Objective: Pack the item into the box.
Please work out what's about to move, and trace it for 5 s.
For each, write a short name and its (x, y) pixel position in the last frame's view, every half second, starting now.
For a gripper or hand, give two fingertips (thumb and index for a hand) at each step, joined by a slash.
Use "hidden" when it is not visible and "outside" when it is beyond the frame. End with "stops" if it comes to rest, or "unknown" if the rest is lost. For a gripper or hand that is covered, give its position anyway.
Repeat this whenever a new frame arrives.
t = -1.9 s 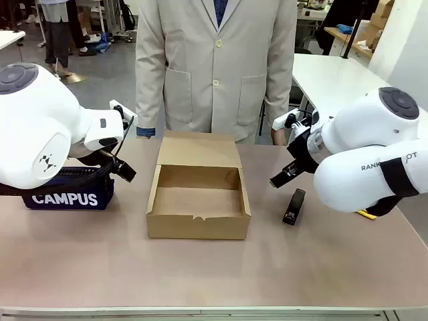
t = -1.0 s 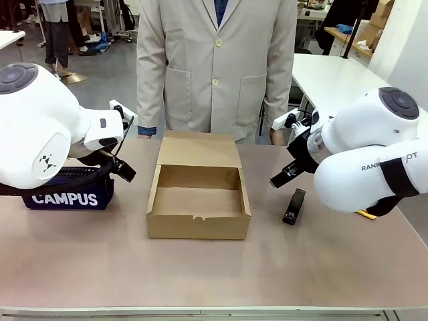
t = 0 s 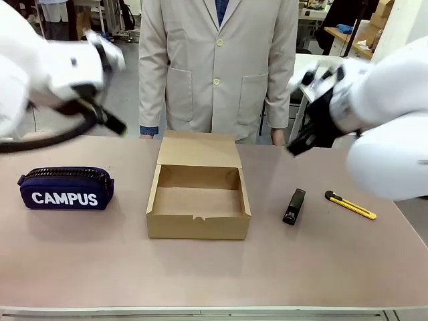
hand on the right: (273, 146)/(278, 155) (273, 146)/(278, 155) (272, 146)/(278, 155) (272, 146)/(278, 155) (267, 142)/(272, 148) (270, 155)/(290, 174) (270, 158)/(294, 181) (269, 158)/(293, 181) stops
robot's left gripper: (124, 136)/(96, 118) (117, 117)/(86, 96) (61, 127)/(28, 118) outside outside outside stops
robot's right gripper: (310, 131)/(287, 151) (343, 97)/(311, 117) (351, 135)/(338, 144) outside outside outside outside outside (341, 185)/(314, 168) (336, 194)/(307, 178) (325, 209)/(294, 195)

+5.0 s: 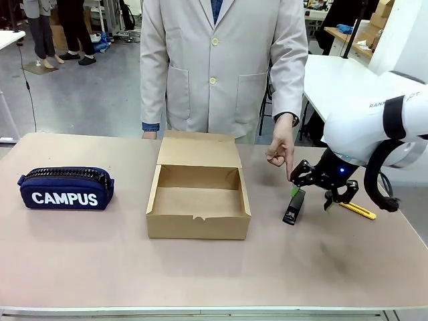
black stapler: (294, 207) (294, 207) (294, 207) (299, 209) (306, 212) (306, 214) (283, 213) (239, 198) (207, 191) (207, 201) (209, 207)
hand on the left: (156, 148)/(150, 158) (156, 148)/(150, 158) (156, 148)/(150, 158) (157, 148)/(151, 158) (157, 148)/(151, 158) (158, 148)/(152, 158) (160, 148)/(154, 158) (149, 150)/(143, 161) (150, 154)/(144, 163) (166, 152)/(160, 162) (174, 149)/(169, 159)
hand on the right: (268, 158)/(290, 181) (268, 158)/(289, 180) (267, 157)/(288, 180) (267, 157)/(288, 179) (267, 156)/(288, 179) (266, 154)/(285, 175) (260, 147)/(270, 161) (246, 143)/(251, 154) (244, 145)/(249, 155) (260, 146)/(265, 156) (267, 147)/(272, 156)
robot's right gripper: (325, 209)/(294, 195) (313, 207)/(284, 193) (300, 207)/(291, 203) (301, 208)/(292, 204) (304, 208)/(294, 203) (329, 218)/(316, 216) (310, 220)/(303, 227) (240, 193)/(241, 200) (208, 185)/(207, 192) (211, 199)/(209, 206) (214, 188)/(210, 208)

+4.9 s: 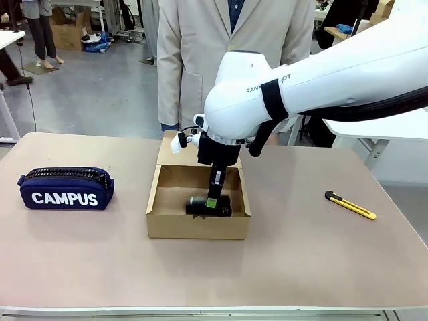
hand on the left: (177, 148)/(171, 159) (164, 150)/(158, 160) (164, 154)/(158, 163) (165, 155)/(159, 165) (165, 156)/(159, 166) (166, 156)/(160, 166) (165, 155)/(158, 165) outside outside (201, 156)/(189, 169) (199, 156)/(186, 170)
hand on the right: (269, 147)/(274, 156) (259, 144)/(263, 154) (255, 147)/(259, 156) (255, 148)/(260, 157) (255, 149)/(260, 159) (255, 149)/(260, 159) (253, 148)/(258, 157) outside outside (211, 154)/(227, 173) (213, 154)/(228, 174)
robot's right gripper: (214, 190)/(210, 208) (214, 191)/(210, 209) (214, 181)/(206, 197) (302, 154)/(290, 144) (422, 175)/outside (416, 172)/(424, 136) stops

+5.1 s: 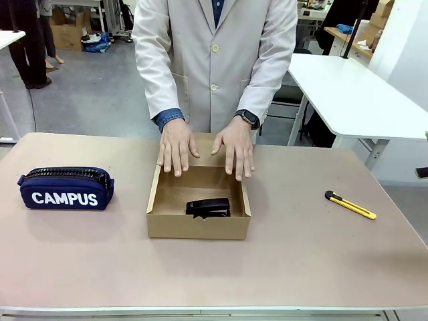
hand on the left: (198, 156)/(185, 171) (200, 156)/(188, 170) (191, 108)/(185, 112) (180, 129)/(174, 135) (168, 149)/(162, 158) (166, 153)/(160, 162) stops
hand on the right: (213, 154)/(229, 174) (209, 151)/(223, 172) (245, 114)/(249, 120) (249, 127)/(254, 135) (253, 140)/(258, 151) (253, 144)/(257, 154) stops
robot's left gripper: outside (60, 105)/(53, 139) (80, 113)/(70, 145) (141, 125)/(130, 145) (154, 126)/(141, 146) (156, 132)/(144, 152) (168, 141)/(159, 161) (174, 139)/(168, 162) (176, 140)/(172, 160) (177, 144)/(173, 160) (178, 144)/(174, 160)
robot's right gripper: (417, 174)/(426, 137) (315, 171)/(313, 138) (295, 174)/(292, 143) (275, 156)/(270, 126) (251, 152)/(243, 125) (251, 151)/(244, 126) (247, 159)/(240, 135) (237, 165)/(230, 140) (235, 166)/(229, 145) (233, 165)/(228, 147) (232, 162)/(230, 149)

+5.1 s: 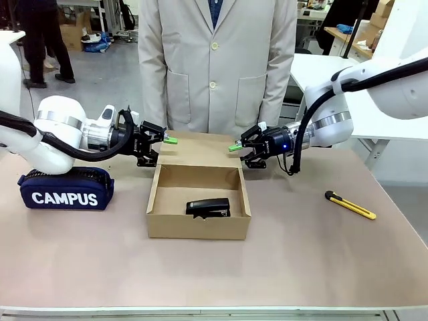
cardboard box with hinged lid: (199, 187) (199, 185) (199, 173) (200, 169) (201, 170) (201, 172) (200, 176) (198, 181) (197, 186) (196, 193) (195, 197)
hand on the left: (165, 152)/(158, 161) (165, 152)/(159, 162) outside outside outside outside outside outside (179, 144)/(174, 154) stops
hand on the right: (251, 143)/(255, 154) (252, 144)/(257, 154) outside outside outside outside outside outside (263, 144)/(268, 154) (261, 145)/(265, 155) (259, 146)/(263, 156)
robot's left gripper: (178, 143)/(175, 158) (179, 143)/(176, 155) (178, 135)/(176, 147) (175, 129)/(174, 140) (176, 131)/(175, 142) (174, 131)/(177, 138) (170, 131)/(174, 136) (171, 141)/(175, 143) (171, 143)/(175, 145) (159, 155)/(166, 150) (159, 158)/(166, 151)
robot's right gripper: (232, 162)/(230, 149) (233, 162)/(230, 149) (233, 157)/(232, 145) (235, 151)/(237, 141) (235, 153)/(237, 143) (232, 147)/(236, 143) (233, 152)/(238, 154) (233, 152)/(239, 157) (233, 154)/(239, 159) (230, 164)/(237, 175) (228, 170)/(234, 182)

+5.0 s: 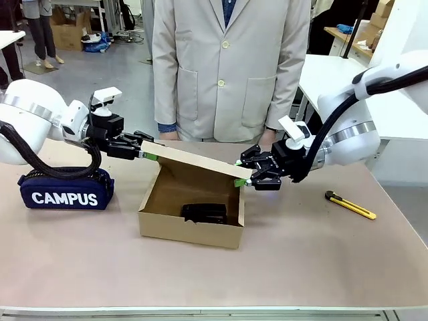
cardboard box with hinged lid: (195, 197) (195, 199) (195, 195) (195, 196) (194, 201) (194, 204) stops
hand on the left: (177, 147)/(172, 157) (176, 148)/(171, 159) (173, 148)/(167, 158) (171, 150)/(165, 160) (171, 151)/(165, 161) (172, 151)/(166, 161) (174, 152)/(167, 162) (175, 152)/(169, 162) (167, 153)/(161, 163) (160, 155)/(154, 165) (159, 155)/(153, 165)
hand on the right: (259, 146)/(263, 156) (259, 146)/(264, 156) (254, 144)/(259, 154) (253, 143)/(257, 153) (255, 145)/(259, 155) (257, 147)/(261, 157) (258, 148)/(263, 158) (260, 149)/(265, 159) (253, 147)/(257, 157) (245, 144)/(250, 154) (247, 145)/(251, 155)
robot's left gripper: (159, 158)/(166, 151) (157, 162)/(165, 154) (156, 164)/(166, 155) (155, 163)/(167, 151) (151, 167)/(168, 151) (129, 162)/(150, 143) (118, 133)/(136, 116) (151, 150)/(164, 137) (149, 186)/(165, 171) (149, 191)/(165, 176) (124, 147)/(142, 130)
robot's right gripper: (228, 170)/(234, 182) (230, 166)/(236, 178) (231, 138)/(238, 153) (229, 150)/(237, 164) (230, 151)/(242, 174) (248, 153)/(266, 182) (262, 138)/(275, 164) (238, 149)/(239, 170) (228, 174)/(229, 196) (227, 177)/(230, 199) (265, 150)/(277, 169)

